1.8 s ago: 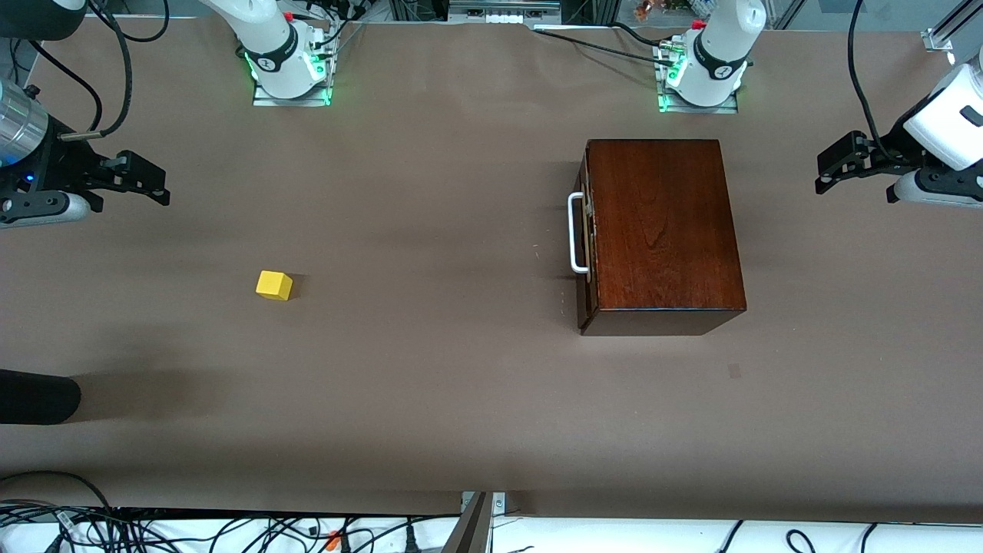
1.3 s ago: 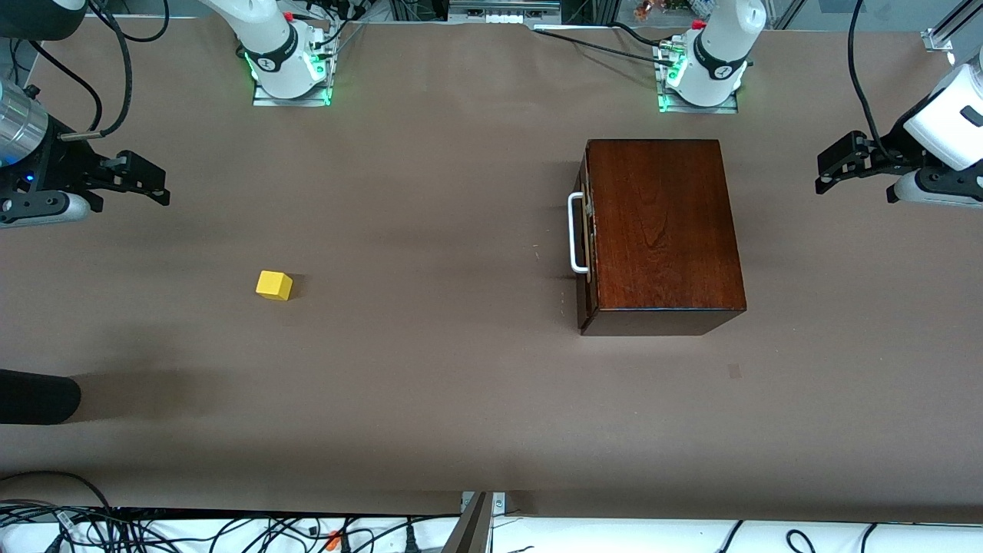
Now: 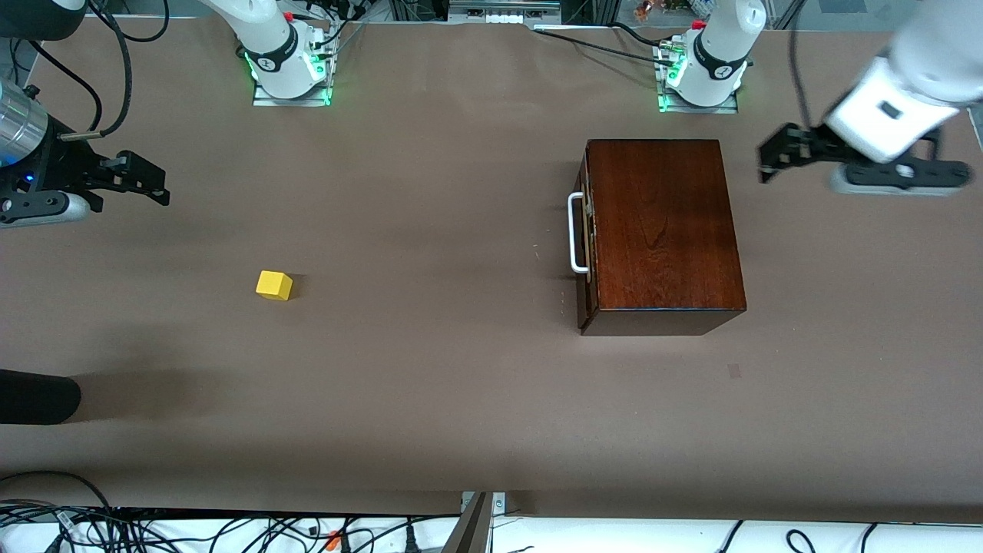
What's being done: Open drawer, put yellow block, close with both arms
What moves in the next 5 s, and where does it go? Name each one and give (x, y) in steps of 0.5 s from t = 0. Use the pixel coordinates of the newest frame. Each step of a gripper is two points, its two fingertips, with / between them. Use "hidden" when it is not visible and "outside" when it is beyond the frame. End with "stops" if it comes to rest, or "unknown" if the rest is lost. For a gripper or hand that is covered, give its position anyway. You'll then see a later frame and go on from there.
robot's left gripper: (759, 176)/(823, 178) (639, 147)/(701, 148) (535, 137)/(592, 135) (520, 176)/(571, 171) (525, 203)/(571, 199) (534, 222)/(578, 220) (538, 230)/(580, 228) (537, 237)/(580, 235) (537, 239)/(579, 237) (533, 240)/(575, 238) (528, 238)/(570, 236)

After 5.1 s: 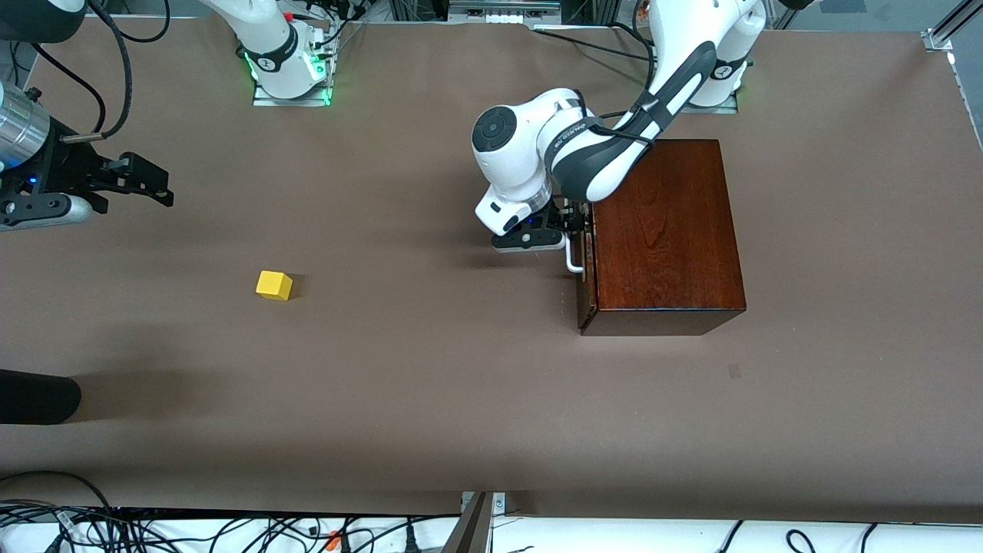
wooden drawer with white handle: (639, 233) (630, 233) (624, 233) (615, 233) (605, 233) (594, 233) (584, 233) (575, 233) (568, 233) stops
robot's left gripper: (527, 239)/(569, 236) (517, 239)/(559, 236) (512, 238)/(554, 235) (502, 238)/(544, 235) (490, 237)/(532, 235) (485, 237)/(527, 235) (480, 238)/(521, 235) (461, 230)/(503, 228) (452, 228)/(494, 226) (467, 212)/(516, 208) (595, 187)/(655, 187)
robot's right gripper: (108, 207)/(168, 201) (109, 207)/(169, 201) (107, 207)/(167, 201) (106, 207)/(166, 201) (105, 207)/(165, 201) (105, 207)/(165, 201) (105, 207)/(165, 201) (107, 213)/(166, 208) (108, 226)/(167, 223) (120, 237)/(177, 228) (137, 248)/(191, 238)

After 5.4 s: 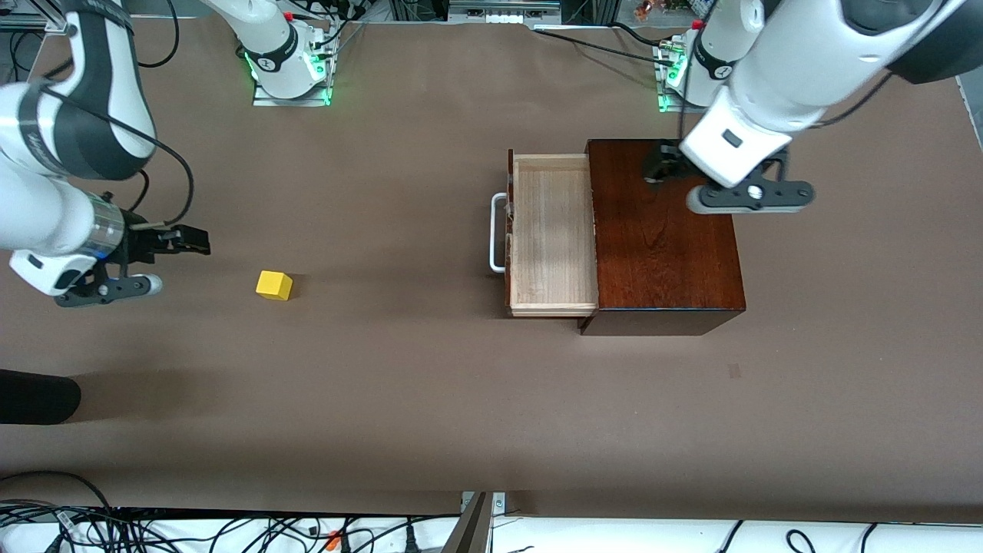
yellow block: (273, 286) (273, 286) (273, 286) (273, 286) (273, 286) (274, 287) (274, 290) (275, 292) (273, 284) (270, 267) (326, 233)
robot's left gripper: (654, 185)/(715, 184) (781, 190)/(843, 194) (794, 190)/(856, 195) (810, 193)/(875, 201) (809, 193)/(875, 200) (807, 193)/(873, 200) (799, 192)/(863, 199) stops
robot's right gripper: (155, 257)/(206, 250) (188, 274)/(234, 268) (214, 283)/(256, 281) (232, 282)/(273, 281) (242, 281)/(281, 280) (247, 280)/(282, 280) (255, 282)/(285, 281) (260, 285)/(282, 285) (259, 293)/(283, 290) (247, 273)/(274, 267) (304, 235)/(332, 222)

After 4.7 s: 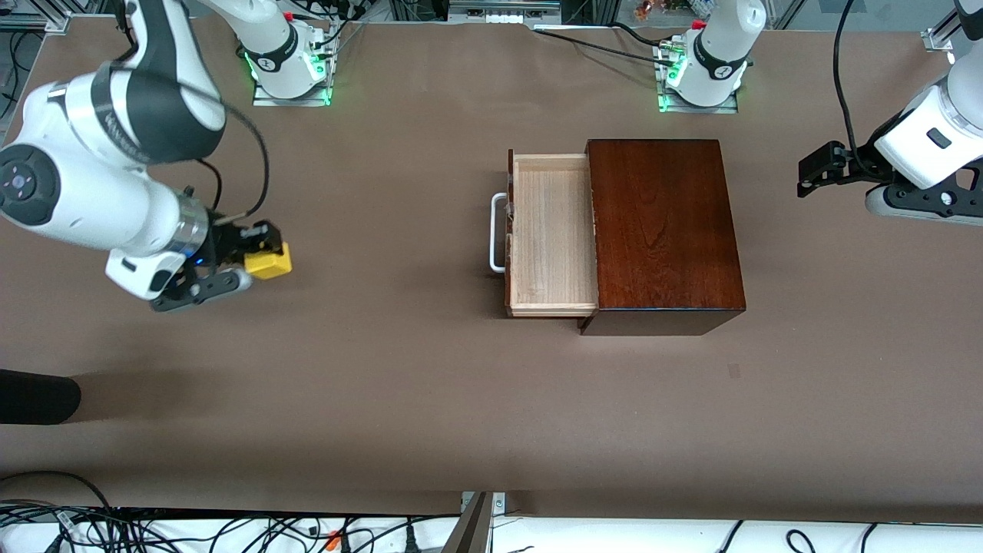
yellow block: (269, 260) (373, 211) (476, 191) (534, 203) (538, 216) (533, 221) stops
robot's left gripper: (801, 191)/(865, 198) (801, 191)/(865, 198) (801, 191)/(866, 198) (801, 191)/(866, 198) (801, 191)/(866, 198) (801, 191)/(866, 198) (801, 191)/(865, 198) (801, 191)/(865, 198) (801, 191)/(865, 198) (801, 191)/(865, 198) (780, 191)/(843, 201)
robot's right gripper: (252, 257)/(281, 248) (353, 216)/(379, 198) (460, 195)/(480, 173) (526, 212)/(537, 190) (533, 226)/(538, 203) (529, 231)/(533, 209) (527, 234)/(530, 211) (528, 240)/(532, 202) (517, 228)/(525, 185) (384, 256)/(417, 209) (244, 247)/(298, 201)

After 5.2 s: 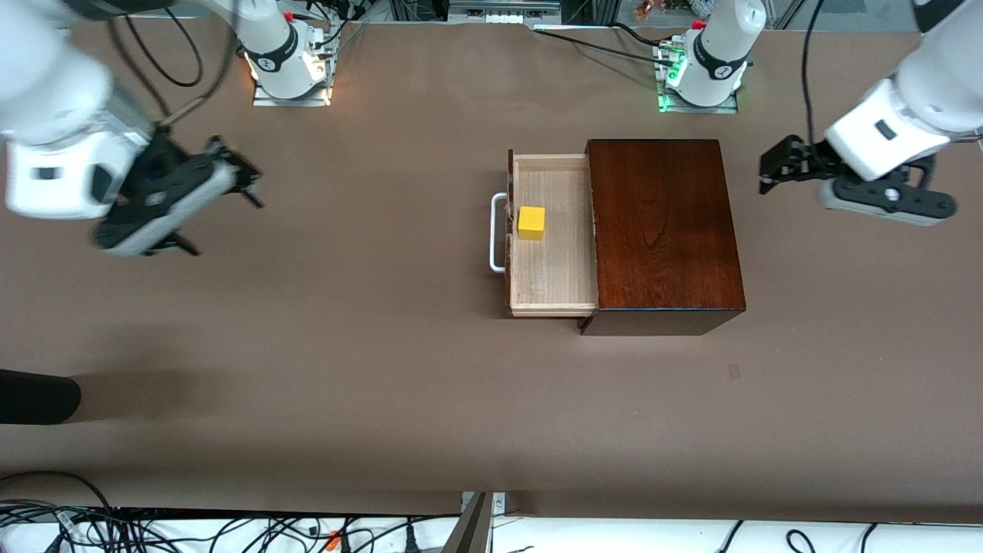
yellow block: (531, 223) (531, 223) (531, 223) (531, 223) (531, 223) (531, 223) (533, 224) (542, 224) (553, 224) (567, 224) (581, 224)
wooden drawer with white handle: (565, 233) (565, 233) (565, 233) (565, 233) (565, 233) (565, 233) (568, 235) (577, 235) (588, 235) (603, 235) (618, 235)
robot's left gripper: (763, 188)/(826, 201) (673, 186)/(730, 211) (560, 171)/(592, 217) (487, 176)/(496, 222) (485, 187)/(481, 228) (498, 201)/(493, 242) (504, 207)/(501, 248) (513, 208)/(511, 249) (524, 207)/(522, 248) (537, 207)/(536, 249) (555, 218)/(557, 261)
robot's right gripper: (196, 249)/(255, 206) (138, 234)/(201, 208) (125, 228)/(186, 214) (143, 215)/(202, 202) (131, 208)/(191, 195) (122, 211)/(183, 199) (118, 217)/(180, 205) stops

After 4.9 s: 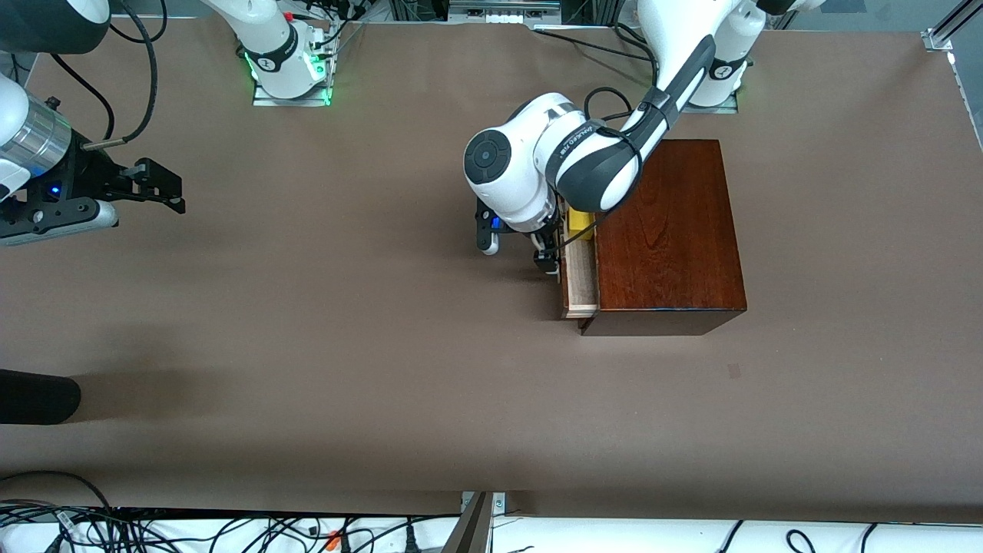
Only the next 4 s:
wooden drawer with white handle: (617, 235) (620, 235) (640, 233) stops
robot's left gripper: (555, 218)/(556, 261) (559, 219)/(560, 261) (582, 219)/(586, 262) (581, 221)/(587, 264) (514, 193)/(538, 226) (582, 170)/(638, 190) (729, 173)/(795, 186) (792, 179)/(857, 188) (796, 181)/(861, 190)

